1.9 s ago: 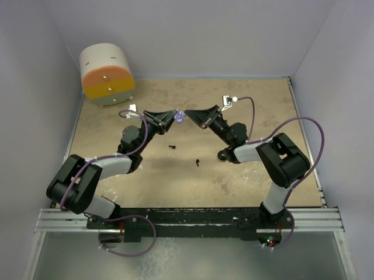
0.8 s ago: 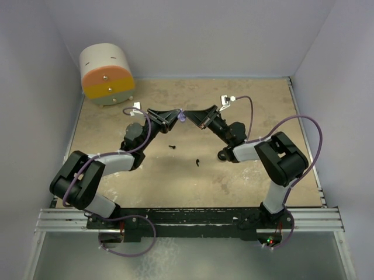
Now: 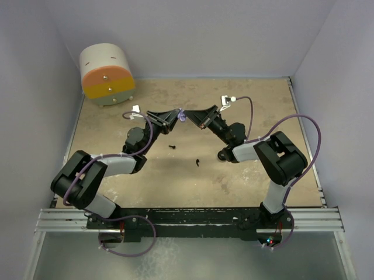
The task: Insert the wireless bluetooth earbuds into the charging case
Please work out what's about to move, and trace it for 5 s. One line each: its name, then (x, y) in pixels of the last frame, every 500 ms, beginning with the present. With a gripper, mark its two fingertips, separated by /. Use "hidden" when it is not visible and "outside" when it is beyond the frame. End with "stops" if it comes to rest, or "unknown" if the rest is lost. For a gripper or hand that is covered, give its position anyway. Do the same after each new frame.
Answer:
purple charging case: (182, 116) (182, 115) (183, 116) (183, 116) (183, 117) (184, 117) (185, 117) (181, 115) (170, 113) (177, 125) (183, 134)
purple earbud: (183, 114) (184, 113) (185, 113) (186, 113) (186, 113) (188, 114) (189, 114) (207, 153) (233, 182) (240, 184) (240, 184)
robot's left gripper: (180, 112)/(179, 110) (181, 112)/(180, 110) (180, 113)/(180, 112) (180, 113)/(180, 111) (181, 113)/(180, 112) (182, 114)/(181, 112) (182, 114)/(181, 112) (182, 113)/(181, 111) (167, 110)/(166, 109) (174, 122)/(174, 120) (182, 131)/(182, 129)
robot's right gripper: (184, 111)/(184, 111) (186, 109)/(186, 110) (186, 110)/(186, 111) (187, 110)/(187, 110) (188, 111)/(188, 111) (190, 112)/(190, 112) (192, 111)/(192, 111) (193, 109)/(193, 110) (201, 109)/(204, 110) (206, 138)/(216, 141) (209, 167)/(219, 172)

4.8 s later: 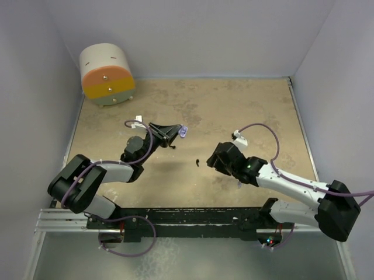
purple charging case: (183, 131) (183, 141) (186, 146) (188, 149) (190, 153) (191, 154) (191, 155) stops
robot's left gripper: (180, 128)/(180, 126) (181, 137)/(181, 135) (184, 141)/(184, 140) (187, 144)/(187, 142) (189, 148)/(190, 146) (190, 149)/(190, 148) (191, 151)/(191, 149) stops
robot's right gripper: (208, 161)/(218, 165) (218, 172)/(227, 178) (226, 164)/(236, 173) (233, 158)/(243, 167) (229, 165)/(239, 172) (226, 168)/(238, 176) (229, 168)/(243, 176) (228, 170)/(242, 177) (228, 172)/(241, 180) (226, 174)/(239, 181) (216, 175)/(229, 182)

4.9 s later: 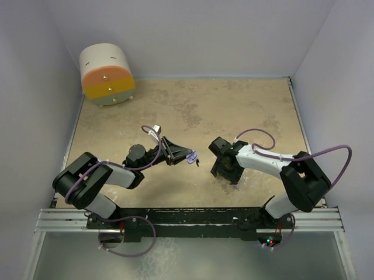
purple charging case: (192, 157) (191, 158) (191, 159) (192, 158) (191, 158) (192, 157) (194, 151) stops
robot's left gripper: (192, 153)/(192, 151) (191, 154)/(191, 152) (191, 154)/(191, 152) (192, 153)/(192, 151) (191, 153)/(192, 151) (191, 152)/(192, 151) (193, 146)/(194, 145) stops
robot's right gripper: (216, 176)/(230, 183) (213, 165)/(227, 178) (204, 172)/(217, 189) (214, 177)/(225, 196) (207, 169)/(223, 182) (212, 171)/(231, 182) (217, 171)/(238, 176) (221, 180)/(241, 178) stops

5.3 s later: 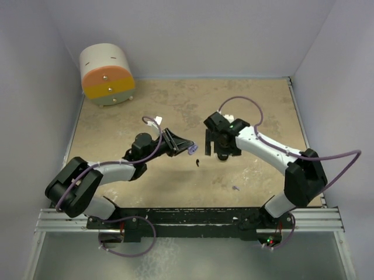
purple charging case: (192, 149) (198, 157) (214, 170) (232, 181) (247, 189) (246, 190) (245, 191) (239, 187) (233, 184) (226, 178) (219, 168)
purple earbud: (236, 188) (236, 188) (236, 188) hidden hidden hidden hidden hidden (220, 186) stops
robot's left gripper: (192, 144)/(193, 143) (198, 153)/(200, 152) (214, 164)/(216, 163) (242, 177)/(244, 177) (250, 184)/(252, 184) (248, 187)/(250, 187) (247, 186)/(249, 186) (242, 183)/(245, 183) (233, 180)/(235, 180) (227, 172)/(229, 172) (218, 167)/(220, 166)
robot's right gripper: (212, 154)/(233, 154) (233, 128)/(253, 134) (235, 123)/(256, 130) (240, 106)/(261, 112) (241, 106)/(261, 112) (241, 110)/(261, 116) (240, 111)/(261, 117) (240, 111)/(261, 117) (240, 112)/(260, 118) (240, 116)/(260, 121) (239, 119)/(259, 124)

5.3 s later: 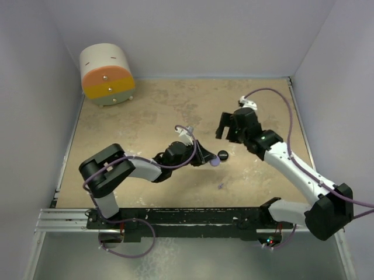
purple charging case: (214, 161) (194, 149) (173, 138) (170, 136) (172, 138) (173, 140) (174, 141) (171, 136) (168, 131) (169, 123) (173, 127)
purple earbud: (220, 186) hidden hidden hidden (220, 186) (220, 186) hidden hidden (202, 174) stops
robot's left gripper: (213, 156)/(215, 155) (180, 133)/(182, 132) (166, 133)/(168, 131) (166, 134)/(168, 132) (168, 135)/(170, 133) (170, 137)/(171, 135) (171, 138)/(173, 136) (172, 137)/(173, 136) (166, 128)/(167, 127) (166, 122)/(167, 121) (170, 124)/(171, 123)
robot's right gripper: (218, 132)/(237, 135) (187, 175)/(206, 178) (199, 182)/(218, 191) (206, 185)/(223, 196) (214, 172)/(228, 183) (211, 175)/(224, 184) (211, 179)/(224, 187) (202, 173)/(215, 180) (193, 144)/(207, 151) (186, 111)/(206, 116) (182, 121)/(201, 124)

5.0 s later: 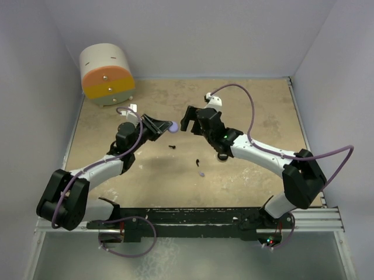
purple charging case: (173, 127) (174, 128) (174, 128) (174, 129) (173, 130) (171, 131) (168, 131) (168, 132) (165, 130) stops
robot's left gripper: (170, 124)/(171, 123) (172, 125)/(173, 123) (172, 125)/(173, 124) (172, 125)/(173, 123) (169, 123)/(170, 121) (166, 123)/(167, 121) (167, 127)/(168, 125) (166, 128)/(167, 126) (162, 126)/(163, 124) (160, 126)/(161, 125) (160, 128)/(161, 126)
robot's right gripper: (182, 121)/(201, 124) (174, 126)/(193, 127) (176, 130)/(195, 132) (178, 132)/(196, 133) (183, 135)/(201, 137) (190, 178)/(209, 181) (190, 179)/(208, 183) (190, 169)/(207, 175) (178, 169)/(196, 171) (174, 172)/(192, 174) (182, 179)/(201, 181)

